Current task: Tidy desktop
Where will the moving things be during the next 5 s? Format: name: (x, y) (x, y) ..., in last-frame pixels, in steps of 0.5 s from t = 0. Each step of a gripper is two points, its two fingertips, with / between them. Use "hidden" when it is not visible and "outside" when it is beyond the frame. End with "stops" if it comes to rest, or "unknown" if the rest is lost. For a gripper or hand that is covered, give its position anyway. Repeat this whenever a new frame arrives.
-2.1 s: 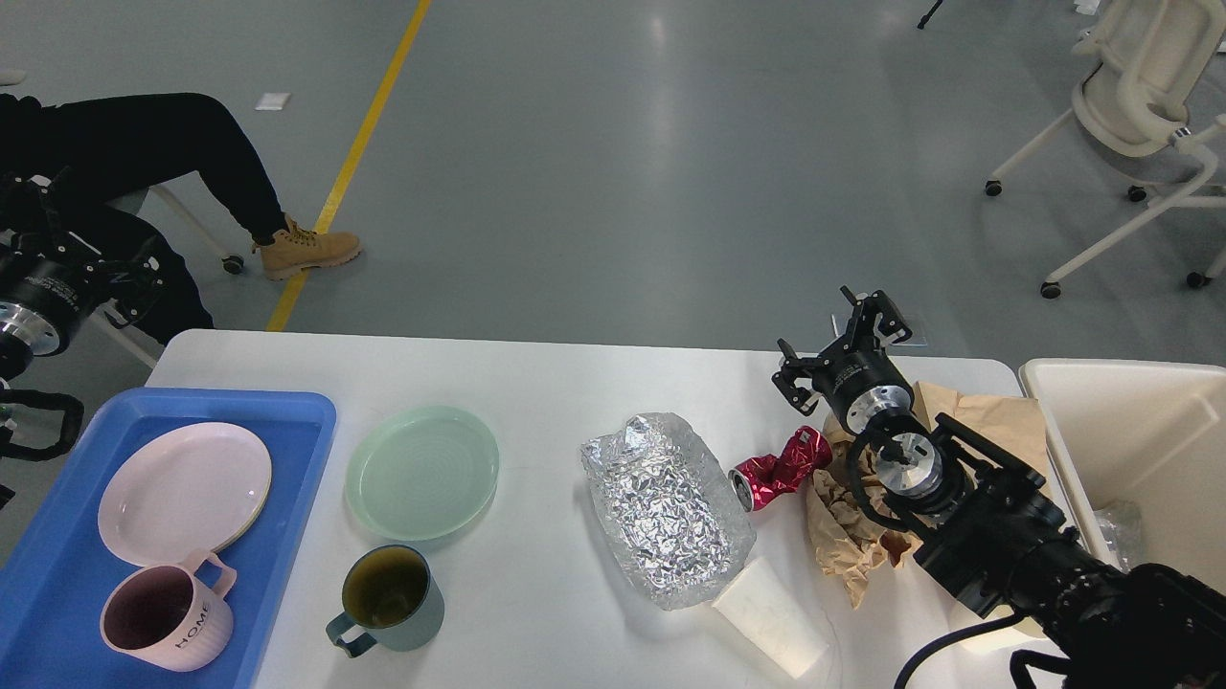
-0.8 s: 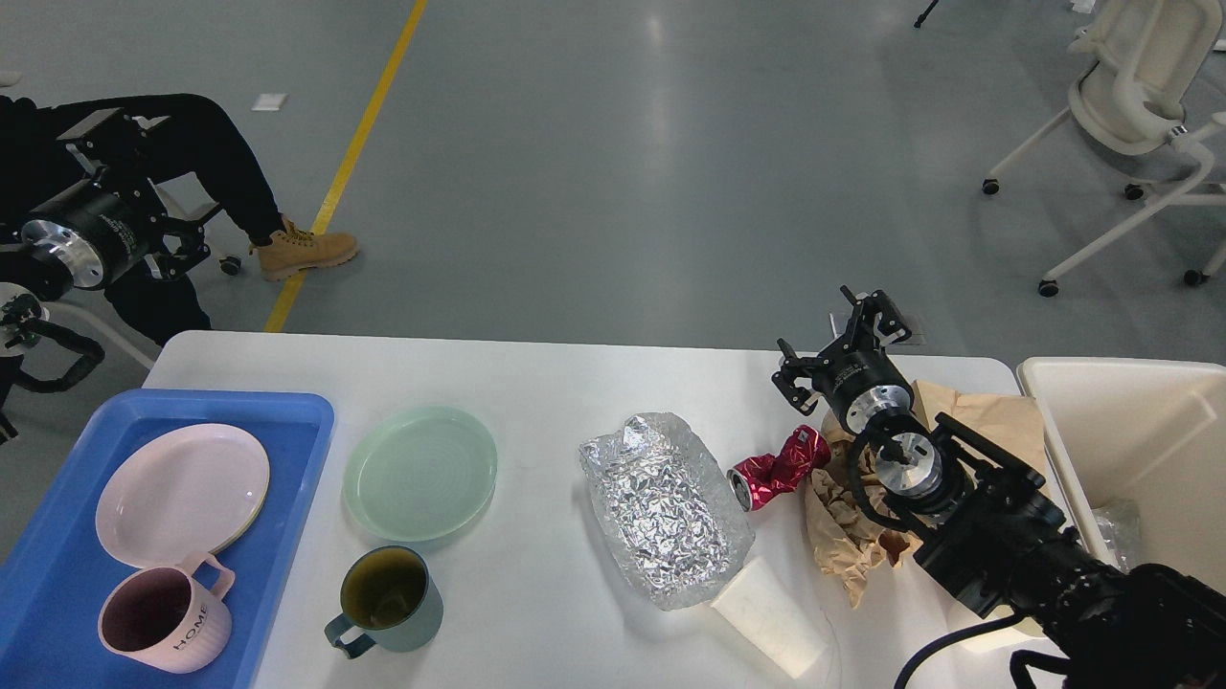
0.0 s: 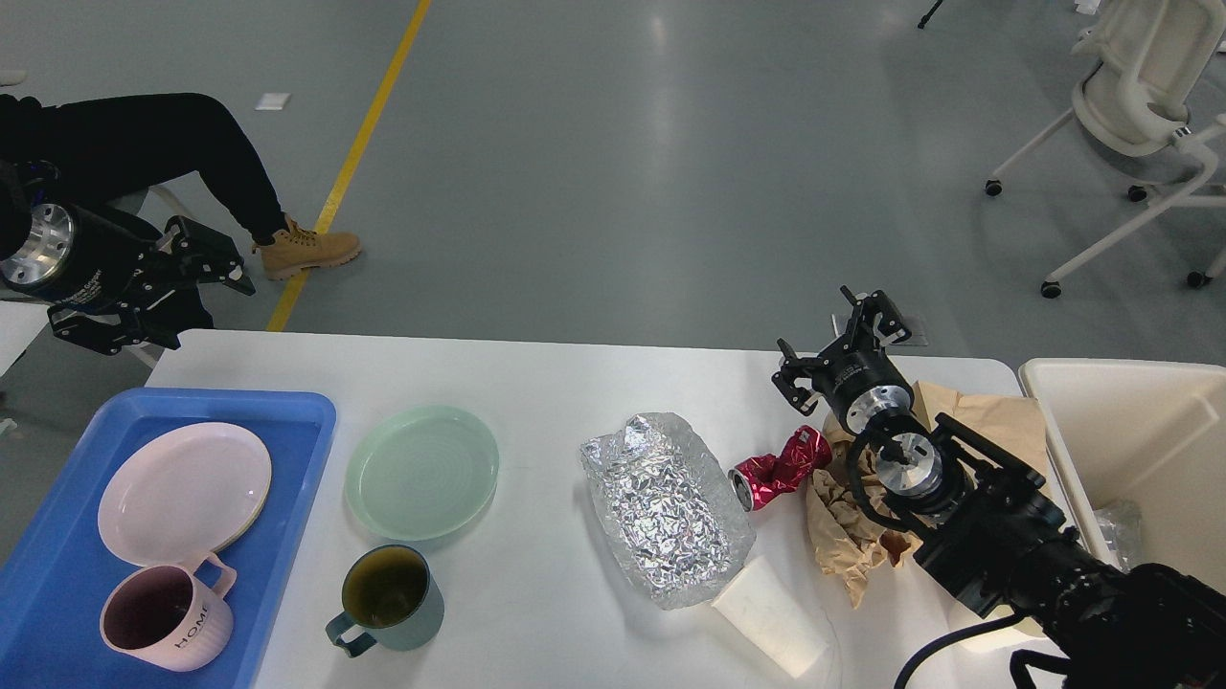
robot's left gripper: (243, 286)/(173, 333) (271, 429)/(179, 449) (300, 455)/(205, 470) (399, 539)/(309, 537) (391, 580)/(302, 576) (394, 591)/(307, 584) (384, 603)/(301, 595) (361, 626)/(276, 617) (366, 616)/(281, 608) (386, 570)/(307, 562) (380, 583)/(338, 579)

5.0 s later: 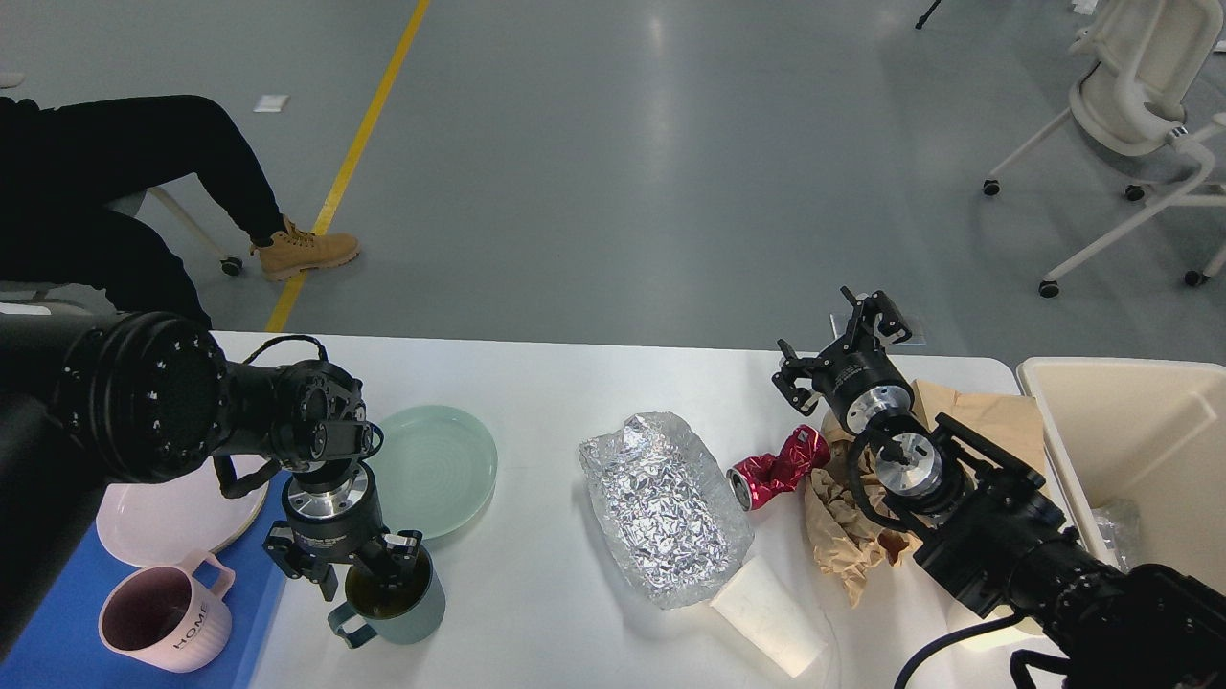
dark green mug: (391, 595) (378, 605) (315, 548) (150, 473) (26, 550) (31, 606) (64, 614) (79, 615) stops
robot's left gripper: (379, 585)/(338, 582) (348, 620)/(348, 620) (317, 539)/(317, 539) (120, 483)/(120, 483) outside outside (9, 635)/(6, 636) (64, 628)/(27, 651) (72, 593)/outside (9, 487)/outside (232, 364)/(131, 373)

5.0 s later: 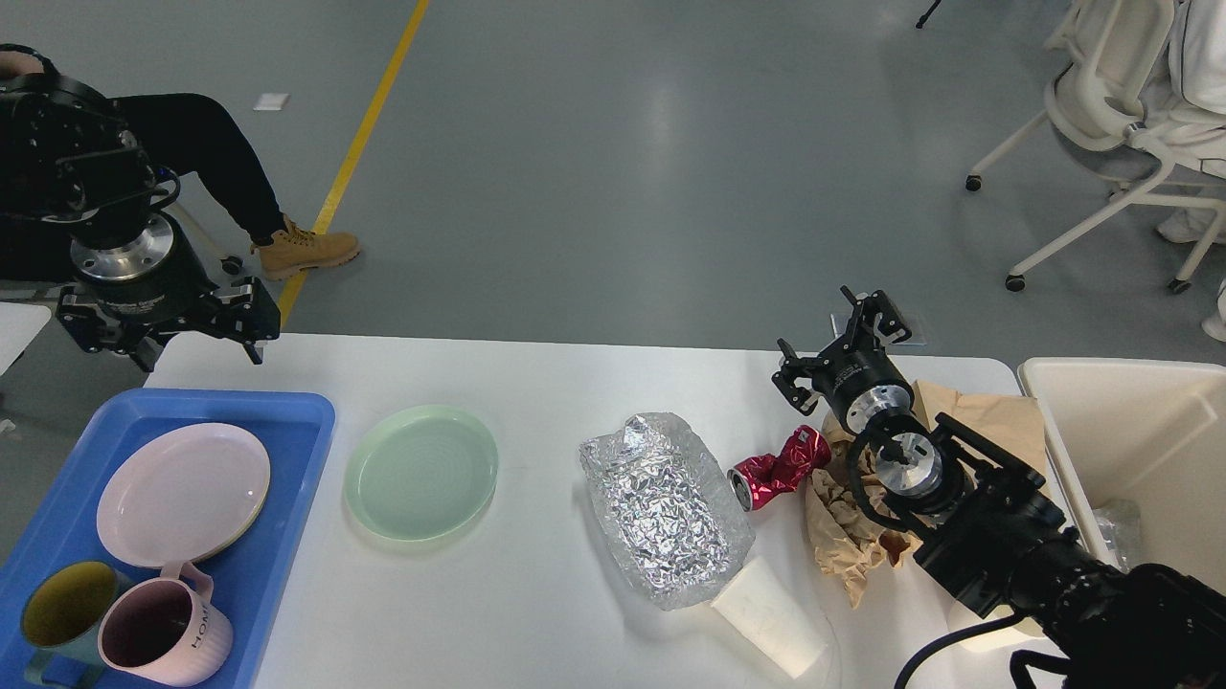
light green plate: (423, 473) (423, 473) (423, 473) (423, 473) (423, 473) (423, 473) (423, 473) (423, 473) (421, 481) (421, 507) (420, 520)
robot's left gripper: (237, 361)/(137, 369) (335, 356)/(244, 355) (338, 376)/(261, 395) (379, 396)/(312, 425) (375, 457)/(303, 483) (388, 483)/(317, 509) (403, 494)/(335, 524) (387, 502)/(326, 532) (362, 523)/(331, 538) (356, 557)/(355, 557) (348, 557)/(348, 557)

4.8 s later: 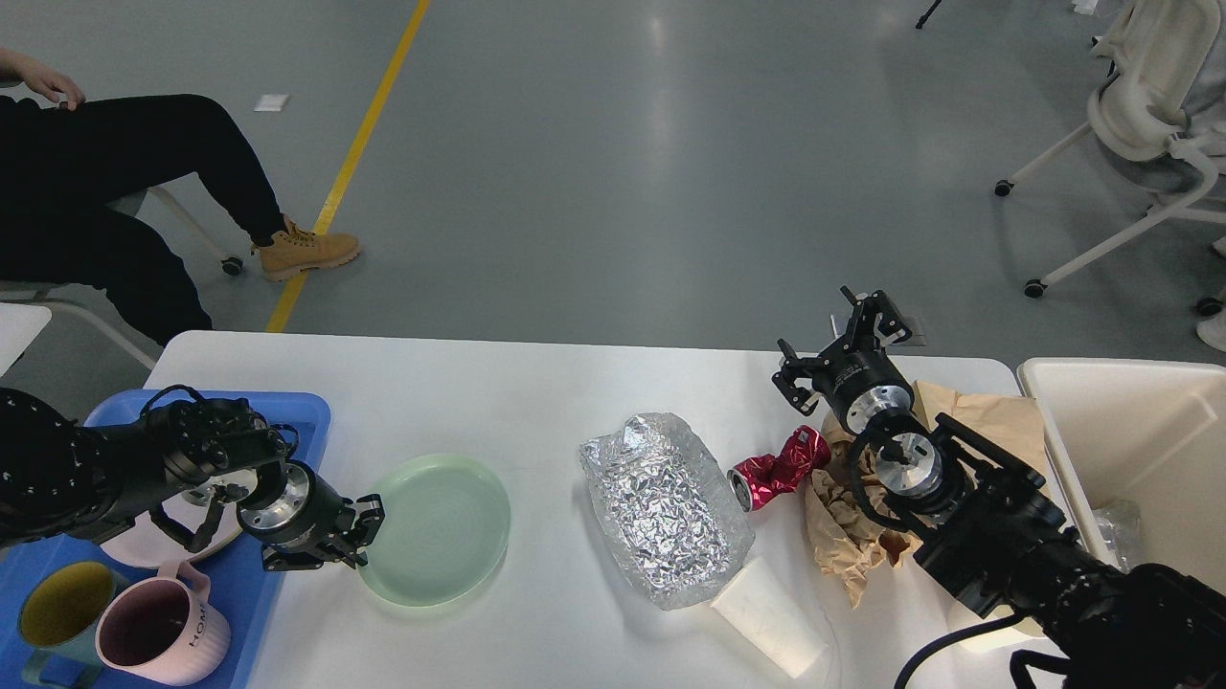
light green plate: (433, 530) (388, 492) (311, 402) (185, 437) (164, 456) (168, 471) (167, 468) (176, 484) stops
robot's left gripper: (355, 560)/(355, 560) (312, 524)/(312, 524) (253, 438)/(253, 438) (104, 480)/(104, 480) (66, 512)/(66, 512) (77, 528)/(77, 528) (77, 519)/(71, 524) (94, 492)/(57, 523) (33, 378)/outside (86, 256)/(87, 334) (34, 201)/(119, 255)

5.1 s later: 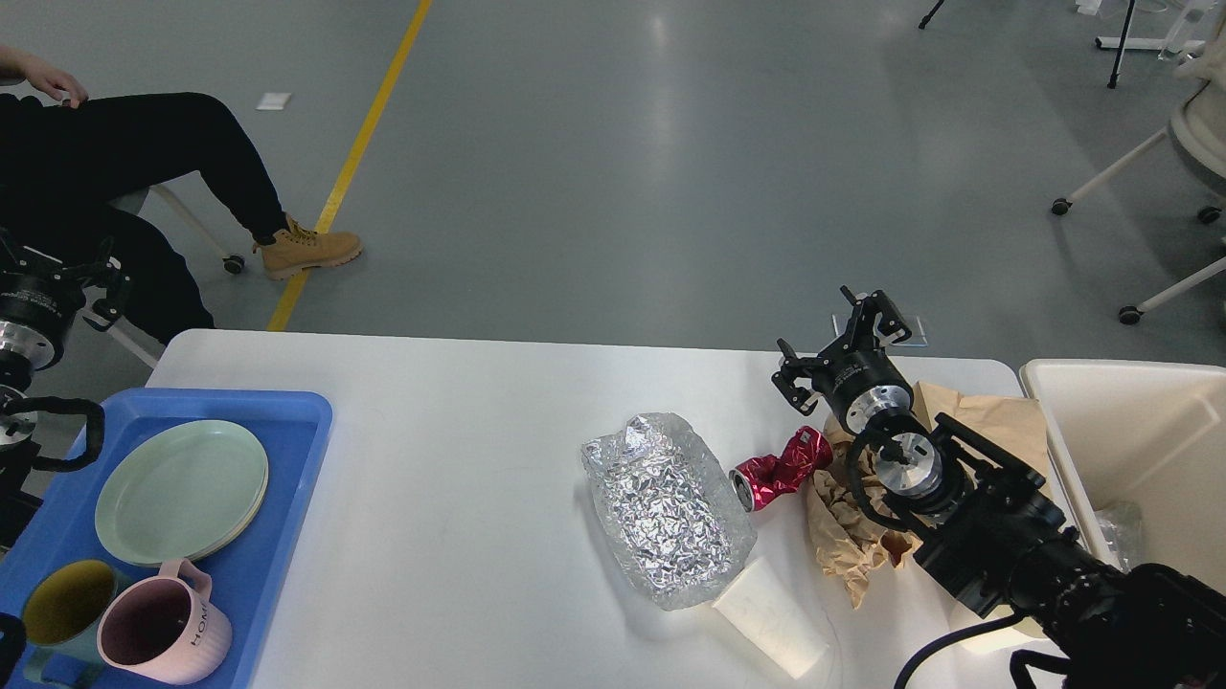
robot's left gripper: (6, 195)/(102, 242) (19, 210)/(114, 253) (23, 188)/(119, 232) (116, 203)/(202, 244) (221, 241)/(300, 273) (223, 276)/(303, 303) stops
robot's right gripper: (836, 287)/(780, 336) (836, 287)/(780, 336) (836, 287)/(780, 336) (836, 287)/(780, 336) (836, 287)/(780, 336) (836, 287)/(780, 336) (836, 287)/(780, 336) (833, 286)/(777, 336) (948, 260)/(887, 311) (992, 274)/(930, 324) (990, 276)/(928, 326)

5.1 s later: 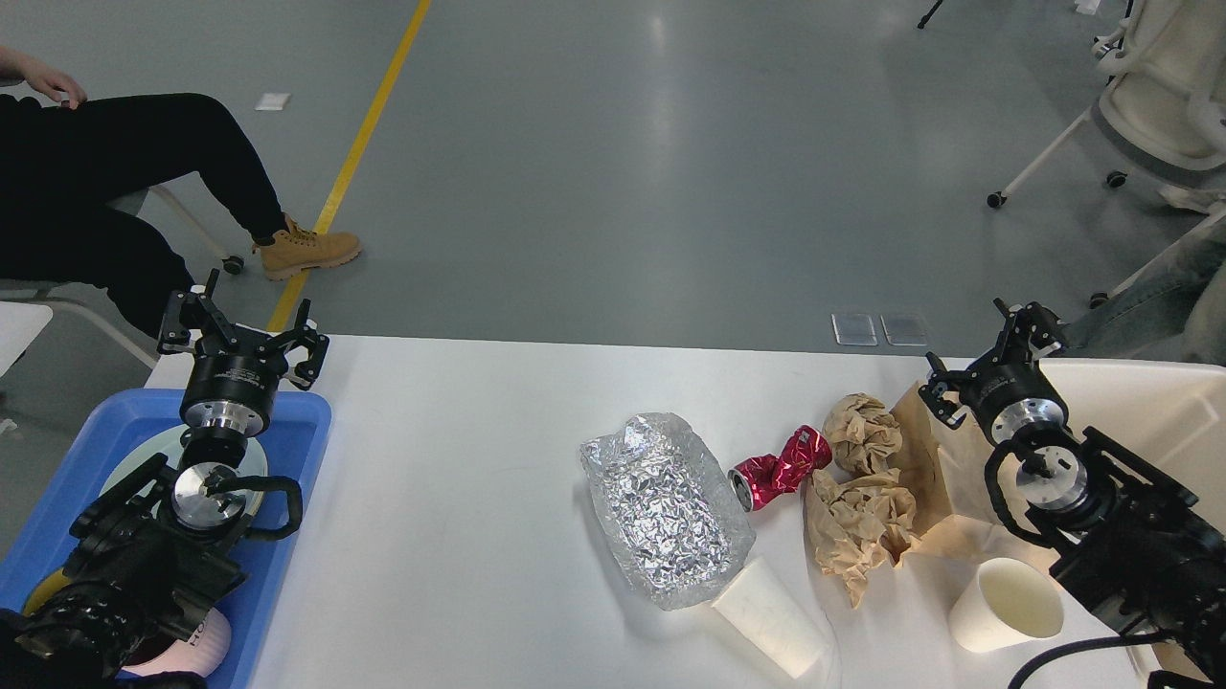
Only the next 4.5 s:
brown paper bag: (979, 477) (979, 477) (979, 477) (979, 477) (979, 477) (979, 477) (979, 477) (979, 477) (980, 483) (984, 438)
robot's right gripper: (991, 290)/(930, 339) (1007, 310)/(947, 361) (949, 230)/(911, 298) (872, 269)/(925, 312) (873, 314)/(953, 326) (879, 276)/(979, 286) (943, 394)/(1029, 414) (895, 460)/(974, 469) (961, 485)/(961, 485) (980, 444)/(980, 444)

